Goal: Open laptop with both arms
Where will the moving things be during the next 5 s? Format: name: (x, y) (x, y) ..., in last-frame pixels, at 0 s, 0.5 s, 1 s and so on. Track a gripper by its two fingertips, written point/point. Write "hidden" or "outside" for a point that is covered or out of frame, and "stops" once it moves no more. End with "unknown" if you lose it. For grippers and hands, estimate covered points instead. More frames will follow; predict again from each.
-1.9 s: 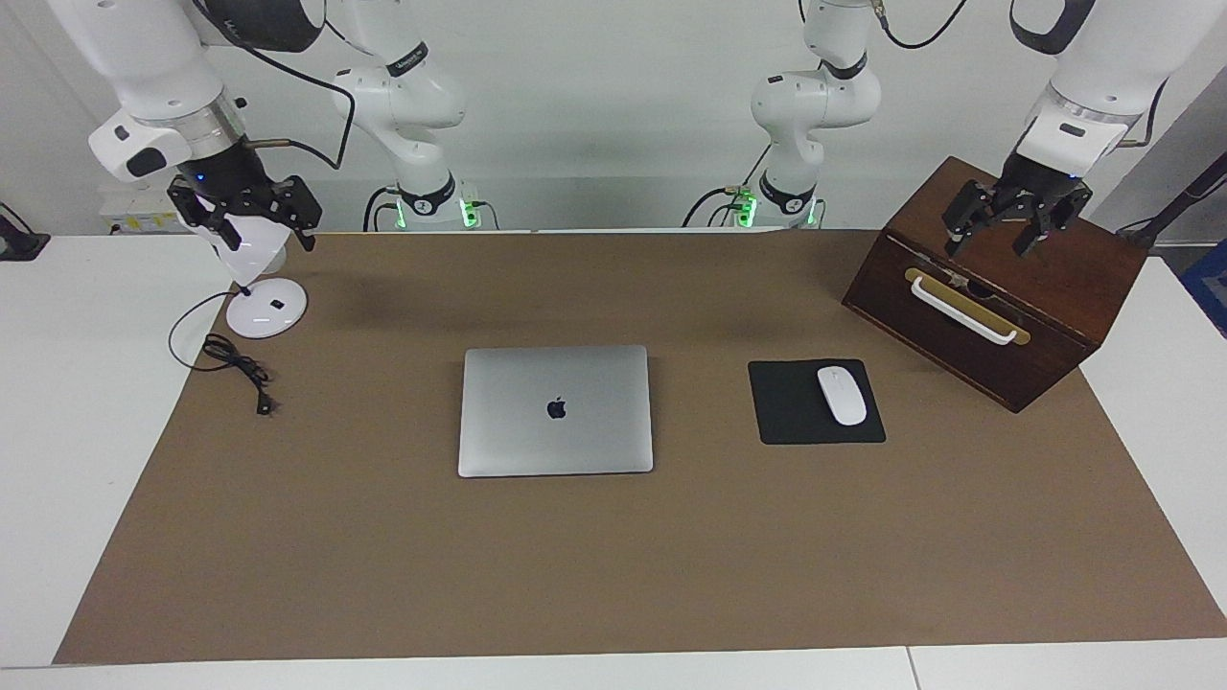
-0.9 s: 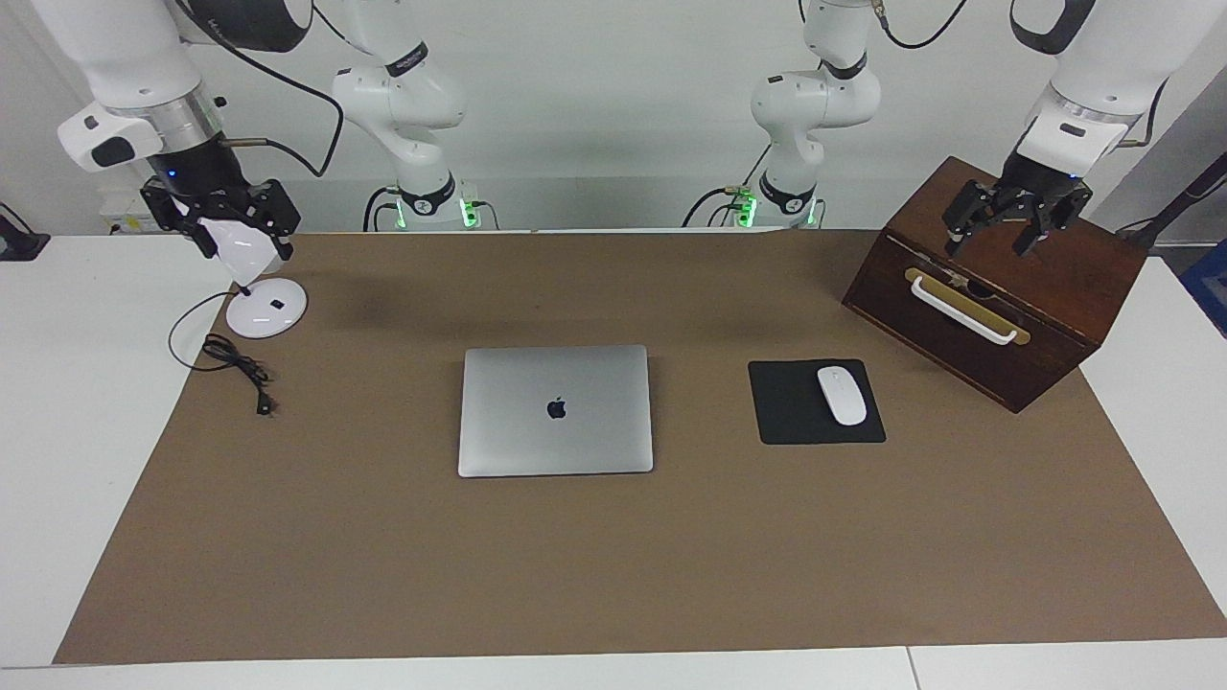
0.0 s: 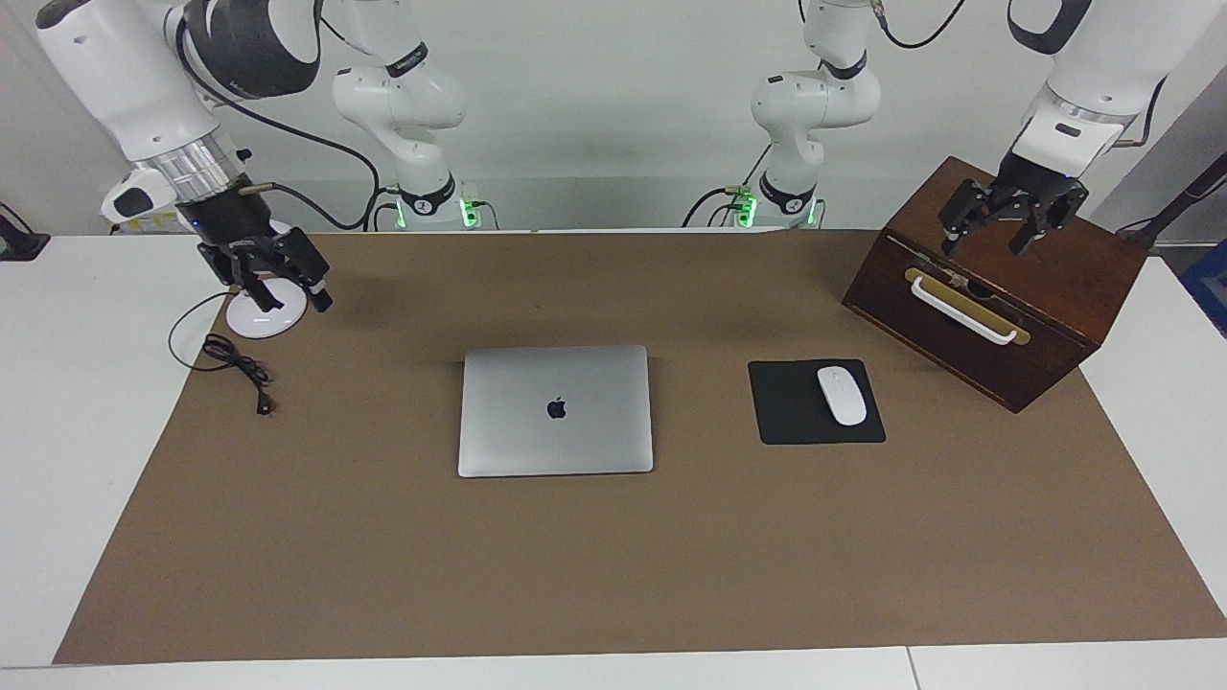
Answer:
robot's left gripper: (952, 250)/(1014, 248) (962, 257)/(999, 255) (991, 272)/(991, 271) (916, 309)/(917, 309) (827, 313)/(828, 313) (759, 316)/(759, 316) (699, 333)/(699, 333) (673, 347)/(673, 347) (658, 358)/(658, 358) (641, 369)/(641, 369) (637, 376)/(638, 376)
robot's right gripper: (274, 308)/(324, 308) (363, 309)/(395, 317) (440, 305)/(462, 315) (482, 311)/(501, 321) (502, 316)/(519, 327) (520, 332)/(537, 347) (521, 336)/(538, 351) (520, 343)/(537, 359) (513, 352)/(530, 369) stops

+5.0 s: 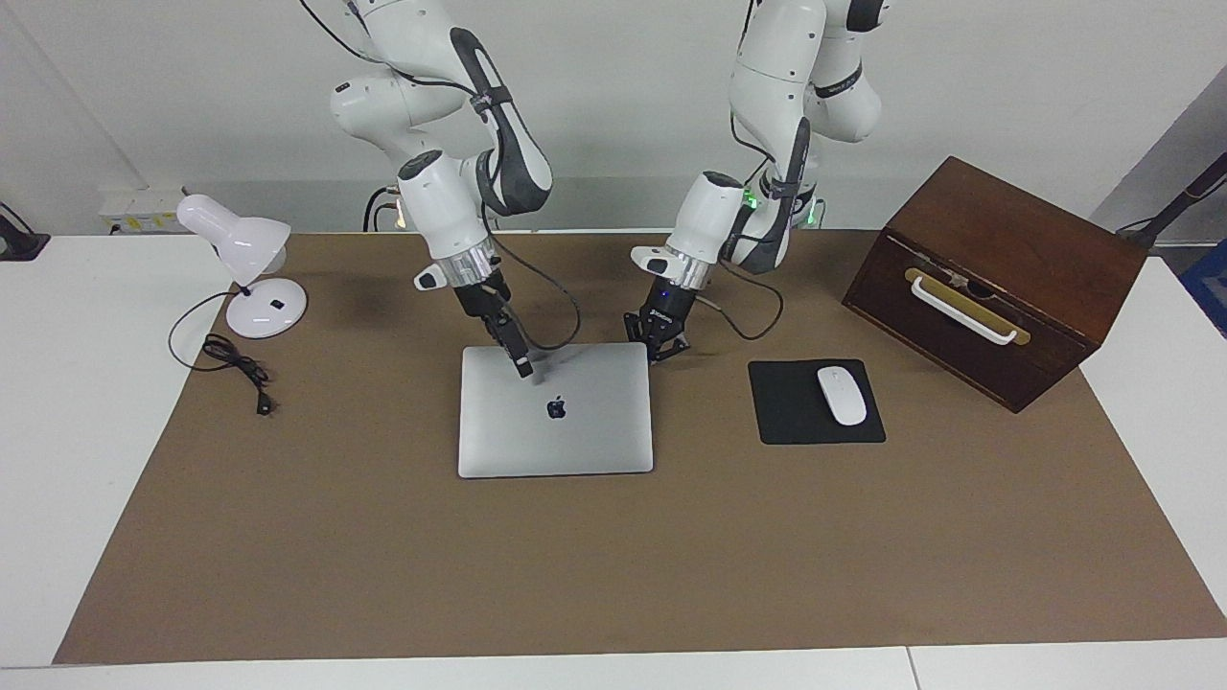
robot's left gripper: (637, 376)/(638, 376) (637, 376)/(638, 376) (637, 376)/(638, 376) (637, 376)/(638, 376) (637, 376)/(638, 376) (637, 376)/(638, 376) (637, 376)/(638, 376) (637, 376)/(638, 376) (638, 376)/(638, 376) (644, 382)/(644, 382) (676, 390)/(676, 390)
robot's right gripper: (511, 357)/(526, 374) (513, 359)/(529, 376) (521, 369)/(537, 385) (521, 388)/(537, 401) (508, 410)/(528, 422) (493, 423)/(514, 435) (485, 429)/(506, 441) (498, 420)/(520, 432) (498, 375)/(523, 380) (301, 394)/(357, 392) (206, 288)/(279, 290)

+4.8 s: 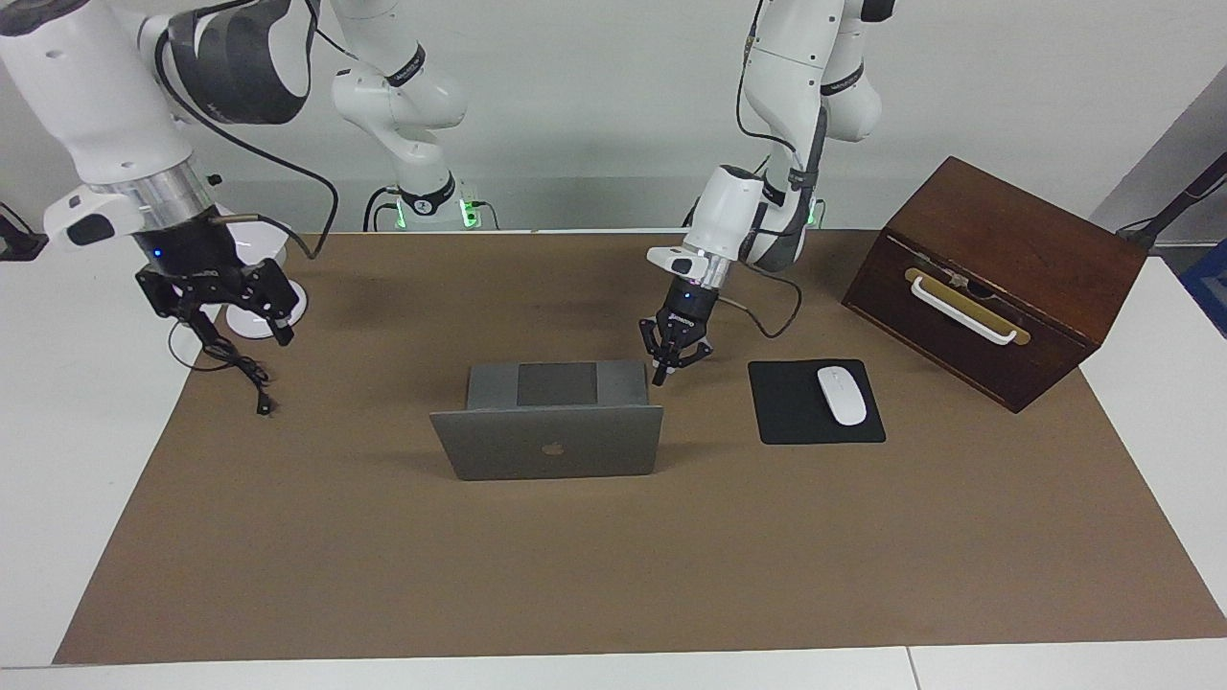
robot's left gripper: (659, 386)/(659, 386) (708, 397)/(708, 397) (771, 403)/(772, 403) (865, 372)/(866, 372) (933, 311)/(934, 311) (954, 293)/(979, 293) (936, 286)/(1002, 286) (936, 276)/(1003, 277) (939, 253)/(1007, 255) (931, 256)/(997, 258) (928, 261)/(994, 263)
robot's right gripper: (213, 336)/(283, 336) (220, 221)/(292, 222) (234, 229)/(305, 230) stops

